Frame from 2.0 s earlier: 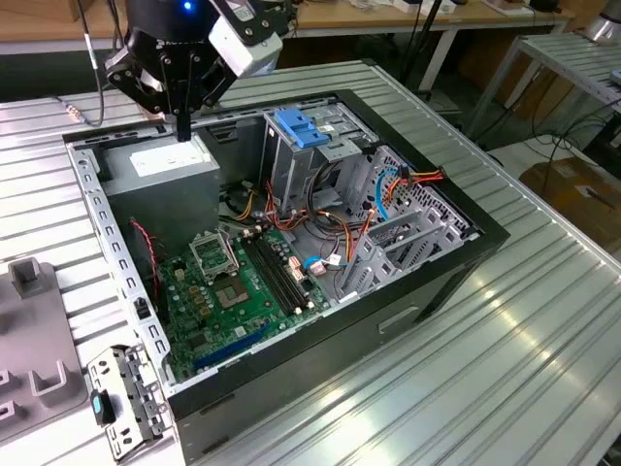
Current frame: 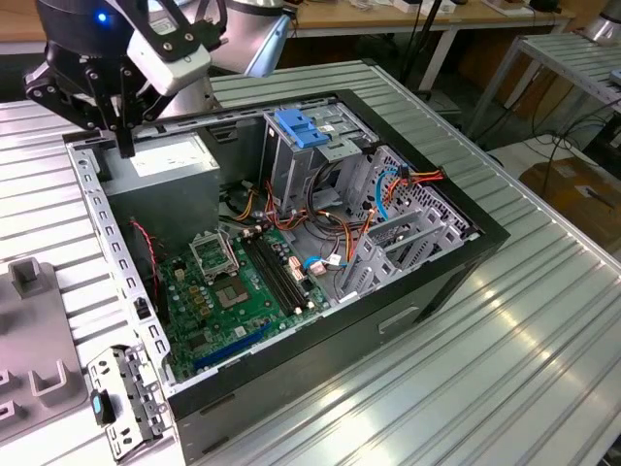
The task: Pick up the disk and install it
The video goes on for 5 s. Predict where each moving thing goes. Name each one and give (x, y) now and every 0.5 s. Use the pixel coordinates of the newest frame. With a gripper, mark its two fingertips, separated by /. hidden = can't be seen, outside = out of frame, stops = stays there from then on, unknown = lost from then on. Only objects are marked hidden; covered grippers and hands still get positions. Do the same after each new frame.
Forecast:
gripper: (132, 158)/(131, 158) (122, 161)/(121, 161) (114, 164)/(113, 164) (107, 166)/(106, 166) (99, 169)/(98, 169) (91, 172)/(91, 172) (83, 175)/(83, 175) (76, 177)/(75, 177) (68, 180)/(67, 180) (60, 183)/(60, 183) (51, 186)/(51, 186)

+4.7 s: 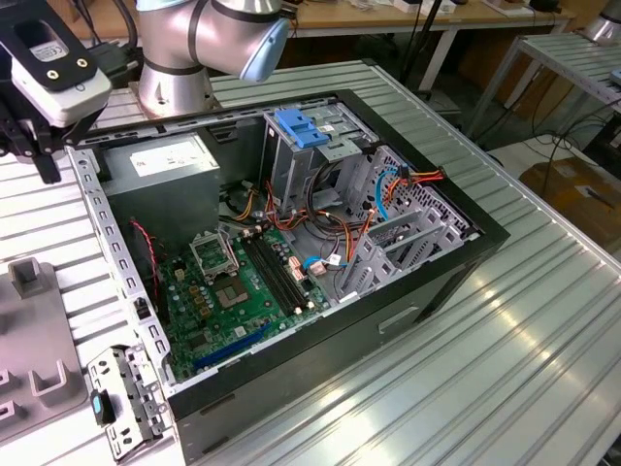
gripper: (57, 184)/(56, 184) (46, 188)/(45, 188) (44, 189)/(43, 189) (44, 189)/(43, 189) (39, 190)/(38, 190) (26, 192)/(25, 192) (8, 195)/(7, 195) outside outside outside outside

